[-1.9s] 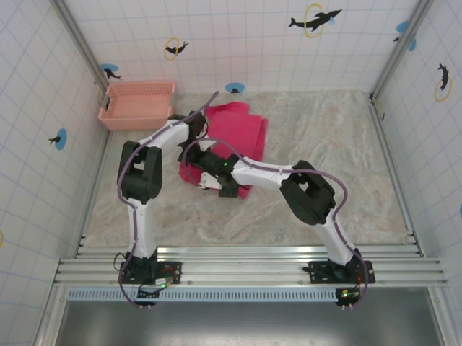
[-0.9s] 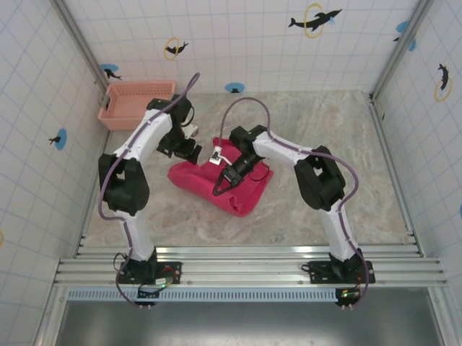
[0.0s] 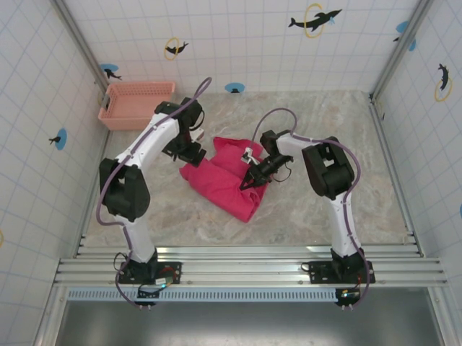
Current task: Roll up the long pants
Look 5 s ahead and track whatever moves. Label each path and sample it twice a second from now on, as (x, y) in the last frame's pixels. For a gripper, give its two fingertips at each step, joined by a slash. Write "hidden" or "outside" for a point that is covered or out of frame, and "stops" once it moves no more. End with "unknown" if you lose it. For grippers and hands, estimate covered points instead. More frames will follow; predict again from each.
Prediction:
pink-red long pants: (228, 178) (228, 178) (228, 178) (229, 175) (226, 173) (220, 177) (214, 186) (221, 177) (227, 167) stops
robot's left gripper: (173, 156)/(196, 166) (188, 175)/(210, 181) (191, 173)/(212, 179) (191, 172)/(212, 180) (190, 170)/(210, 179) (182, 167)/(203, 175) (167, 150)/(190, 158) (175, 156)/(199, 163) (188, 159)/(212, 166) (198, 162)/(221, 167) (197, 164)/(219, 168)
robot's right gripper: (241, 189)/(242, 189) (241, 190)/(243, 190) (239, 188)/(246, 176) (233, 215)/(235, 198) (234, 196)/(235, 193) (224, 205)/(225, 202) (227, 185)/(229, 185) (234, 185)/(235, 187) (235, 175)/(236, 177) (236, 177)/(237, 178) (233, 192)/(242, 180)

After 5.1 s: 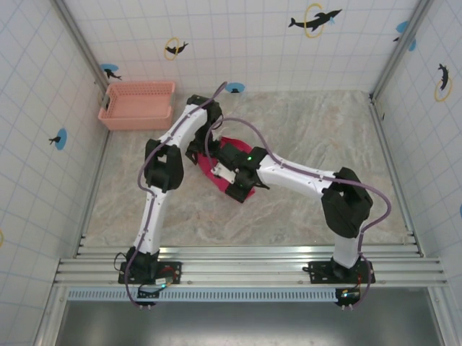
pink-red long pants: (227, 167) (227, 166) (227, 165) (226, 164) (226, 163) (215, 171) (208, 172) (214, 161) (218, 161) (223, 161) (226, 160)
robot's left gripper: (197, 165)/(219, 168) (197, 165)/(219, 168) (197, 166)/(219, 168) (197, 166)/(219, 169) (196, 166)/(218, 169) (186, 155)/(209, 156) (169, 152)/(193, 154) (183, 184)/(205, 177) (197, 170)/(215, 159) (212, 170)/(228, 158) (217, 167)/(232, 154)
robot's right gripper: (234, 196)/(243, 181) (243, 172)/(253, 154) (222, 191)/(228, 172) (227, 194)/(232, 177) (231, 187)/(234, 177) (223, 188)/(224, 185) (213, 189)/(215, 189) (221, 176)/(222, 177) (225, 176)/(226, 177) (228, 175)/(229, 177) (230, 174)/(231, 175)

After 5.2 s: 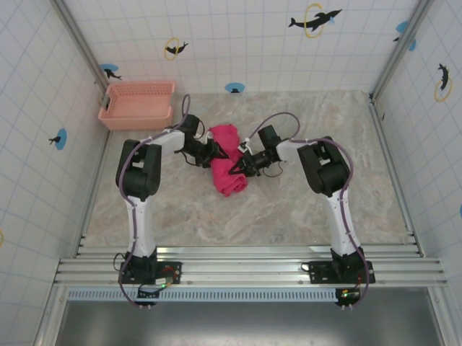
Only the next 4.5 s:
pink-red long pants: (227, 159) (225, 137) (195, 92) (153, 83) (143, 105) (139, 115) stops
light pink plastic basket: (138, 105) (138, 105) (138, 105) (138, 107) (138, 111) (136, 117) stops
robot's left gripper: (221, 166)/(229, 159) (226, 157)/(232, 152) (184, 72)/(188, 65) (141, 93)/(143, 85) (141, 114)/(142, 97) (123, 123)/(126, 100) (121, 133)/(136, 114) (151, 174)/(173, 174) (162, 157)/(185, 164) (158, 156)/(182, 163)
robot's right gripper: (230, 174)/(231, 175) (245, 169)/(249, 173) (286, 177)/(290, 181) (275, 187)/(279, 191) (270, 179)/(276, 182) (258, 173)/(263, 176) (266, 160)/(282, 164) (310, 154)/(334, 154) (306, 161)/(331, 157) (308, 160)/(333, 156)

